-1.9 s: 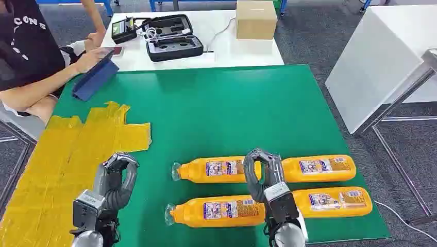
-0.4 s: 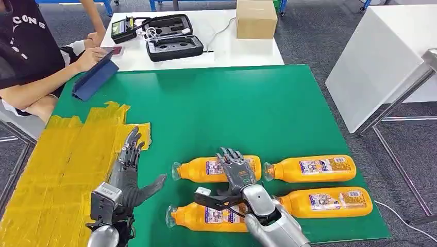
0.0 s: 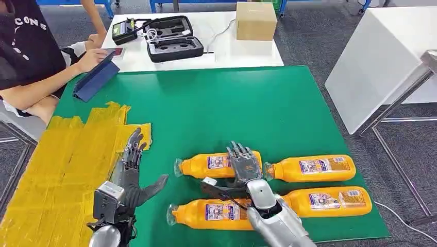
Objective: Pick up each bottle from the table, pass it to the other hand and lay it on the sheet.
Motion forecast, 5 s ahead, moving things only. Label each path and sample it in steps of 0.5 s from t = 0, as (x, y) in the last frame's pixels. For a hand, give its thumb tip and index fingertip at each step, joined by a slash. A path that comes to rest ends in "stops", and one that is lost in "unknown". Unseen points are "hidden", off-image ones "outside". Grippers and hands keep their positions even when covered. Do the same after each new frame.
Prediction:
orange detergent bottle: (220, 165) (222, 162) (207, 145) (209, 139) (184, 153) (165, 162) (152, 158) (139, 153) (125, 151) (110, 159) (109, 160)
left robot hand: (167, 176)/(139, 129) (169, 175)/(141, 130) (175, 179)/(148, 132) (183, 176)/(158, 129) (183, 172)/(159, 128) (178, 170)/(159, 121) (169, 164)/(151, 124) (160, 158)/(142, 127) (149, 155)/(133, 131) (135, 165)/(127, 139) (130, 172)/(127, 142)
right robot hand: (225, 181)/(228, 147) (227, 178)/(230, 150) (217, 168)/(226, 136) (208, 160)/(225, 132) (187, 177)/(199, 144) (176, 188)/(185, 151) (173, 187)/(185, 147) (171, 187)/(186, 142) (172, 187)/(190, 138) (191, 185)/(211, 134) (201, 192)/(216, 141)

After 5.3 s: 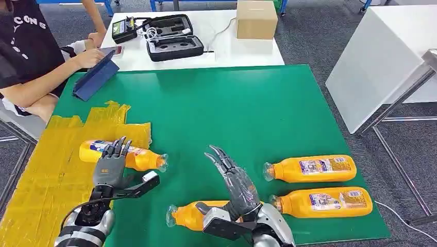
orange detergent bottle: (122, 156) (134, 154) (143, 152) (143, 154) (142, 155) (141, 157) (132, 132) (124, 106) (115, 81) stops
orange detergent bottle: (219, 216) (219, 216) (219, 216) (222, 217) (224, 210) (225, 201) (215, 185) (204, 170) (193, 155) (157, 172) (150, 175)
left robot hand: (135, 174)/(131, 140) (147, 172)/(137, 133) (158, 171)/(142, 129) (156, 178)/(137, 136) (157, 181)/(138, 138) (160, 182)/(141, 139) (164, 184)/(149, 141) (168, 186)/(158, 144) (173, 188)/(166, 147) (174, 186)/(168, 134) (168, 188)/(167, 147)
right robot hand: (197, 204)/(206, 154) (206, 225)/(204, 184) (221, 243)/(209, 207) (233, 241)/(221, 201) (234, 230)/(225, 193) (234, 217)/(229, 185) (222, 204)/(223, 171) (210, 192)/(216, 157) (198, 179)/(210, 143) (171, 198)/(176, 158) (163, 202)/(164, 162)
human hand on the left: (99, 57)/(105, 54) (97, 58)/(103, 55) (96, 59)/(102, 55) (92, 56)/(96, 50) (99, 102)/(107, 89) (109, 160)/(123, 139) (96, 125)/(107, 106) (83, 90)/(91, 74) (70, 55)/(74, 42) (91, 59)/(98, 57) (91, 59)/(98, 58)

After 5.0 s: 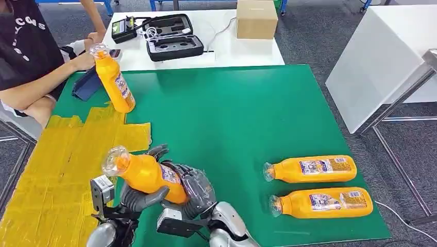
orange detergent bottle: (150, 175) (143, 169) (120, 157) (91, 154) (92, 161) (107, 155) (113, 151) (116, 153) stops
left robot hand: (168, 188)/(167, 147) (163, 179)/(151, 151) (142, 167)/(129, 139) (114, 165)/(105, 134) (115, 169)/(109, 137) (125, 173)/(115, 138) (126, 172)/(113, 136) (119, 172)/(88, 132) (111, 173)/(57, 127) (114, 174)/(61, 124) (118, 176)/(65, 122)
right robot hand: (163, 202)/(164, 162) (166, 199)/(174, 156) (183, 186)/(209, 138) (210, 167)/(249, 124) (219, 163)/(261, 121) (218, 163)/(259, 121) (219, 165)/(256, 122) (249, 174)/(275, 130) (285, 185)/(298, 141) (307, 189)/(317, 147) (315, 190)/(322, 151)
human hand on the left: (91, 59)/(98, 58) (91, 59)/(98, 58) (91, 59)/(98, 58) (91, 59)/(98, 57) (91, 55)/(98, 52) (91, 54)/(98, 49) (91, 56)/(99, 52) (91, 55)/(98, 51) stops

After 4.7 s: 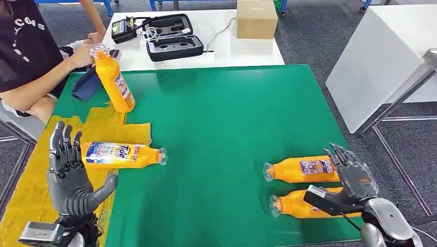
orange detergent bottle: (118, 156) (118, 156) (119, 156) (117, 157) (113, 160) (100, 123) (90, 95) stops
orange detergent bottle: (312, 169) (312, 169) (311, 164) (301, 153) (285, 139) (275, 130) (235, 135) (178, 151) (170, 154) (163, 158) (162, 159)
orange detergent bottle: (324, 203) (328, 215) stops
left robot hand: (115, 175)/(62, 122) (119, 176)/(67, 122) (123, 177)/(72, 122) (133, 180)/(88, 124) (149, 186)/(114, 129) (166, 190)/(139, 132) (178, 189)/(154, 136) (179, 184)/(155, 139) (177, 182)/(153, 141) stops
right robot hand: (315, 191)/(325, 149) (315, 189)/(321, 151) (312, 182)/(318, 148) (303, 170)/(311, 140) (290, 158)/(300, 129) (271, 149)/(291, 127) (229, 157)/(253, 137) (183, 179)/(199, 152) (180, 183)/(192, 154) (176, 186)/(186, 156) (175, 187)/(185, 157)
human hand on the left: (91, 53)/(98, 47) (90, 54)/(97, 49) (91, 56)/(98, 51) (94, 84)/(99, 87) (99, 135)/(98, 152) (97, 125)/(104, 139) (82, 90)/(91, 92) (66, 59)/(72, 52) (77, 57)/(84, 51) (89, 55)/(96, 50) (89, 55)/(96, 50)

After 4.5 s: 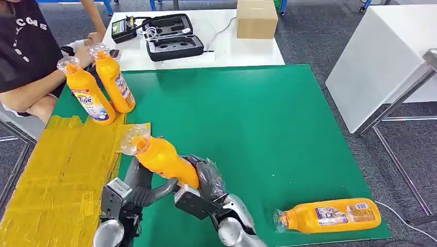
orange detergent bottle: (163, 158) (162, 159) (161, 159) (160, 160) (157, 158) (148, 153) (131, 144) (101, 146) (98, 148) (99, 146) (100, 144)
left robot hand: (175, 179)/(152, 142) (175, 180)/(151, 143) (174, 180)/(151, 144) (173, 181)/(150, 145) (170, 178)/(146, 143) (161, 170)/(132, 141) (147, 157)/(110, 136) (121, 152)/(106, 129) (116, 157)/(108, 129) (122, 163)/(116, 127) (132, 167)/(119, 123)
right robot hand: (176, 186)/(186, 156) (175, 187)/(185, 157) (175, 188)/(184, 157) (174, 188)/(183, 158) (170, 187)/(178, 155) (169, 184)/(182, 143) (179, 176)/(203, 125) (212, 158)/(250, 109) (228, 152)/(272, 106) (225, 163)/(257, 116) (228, 188)/(243, 137)

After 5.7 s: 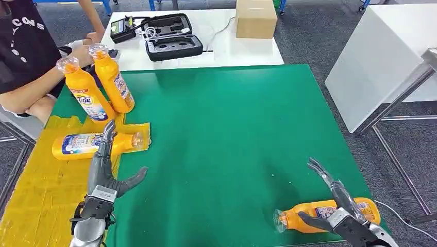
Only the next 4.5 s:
orange detergent bottle: (100, 145) (100, 145) (87, 135) (38, 99) (51, 94) (49, 95) (47, 96) (47, 95) stops
orange detergent bottle: (330, 216) (330, 216) (330, 216) (330, 216) (330, 216) (313, 204) (291, 189) (274, 167) (258, 143) (244, 137)
left robot hand: (146, 168)/(113, 121) (152, 169)/(118, 118) (151, 170)/(116, 118) (150, 174)/(114, 123) (150, 175)/(114, 124) (151, 175)/(116, 124) (154, 175)/(118, 124) (157, 176)/(123, 124) (169, 180)/(141, 127) (180, 184)/(160, 129)
right robot hand: (299, 214)/(307, 164) (317, 231)/(316, 181) (332, 242)/(328, 195) (335, 235)/(341, 188) (331, 233)/(337, 195) (315, 222)/(320, 186) (295, 208)/(299, 174) (272, 186)/(285, 156) (245, 165)/(273, 141) (229, 161)/(259, 140)
human hand on the left: (88, 53)/(95, 48) (89, 55)/(96, 50) (66, 112)/(65, 129) (53, 111)/(65, 126) (42, 87)/(53, 93) (68, 61)/(76, 57) (76, 59)/(83, 55) (82, 55)/(89, 52) (85, 53)/(93, 51) (85, 56)/(94, 53)

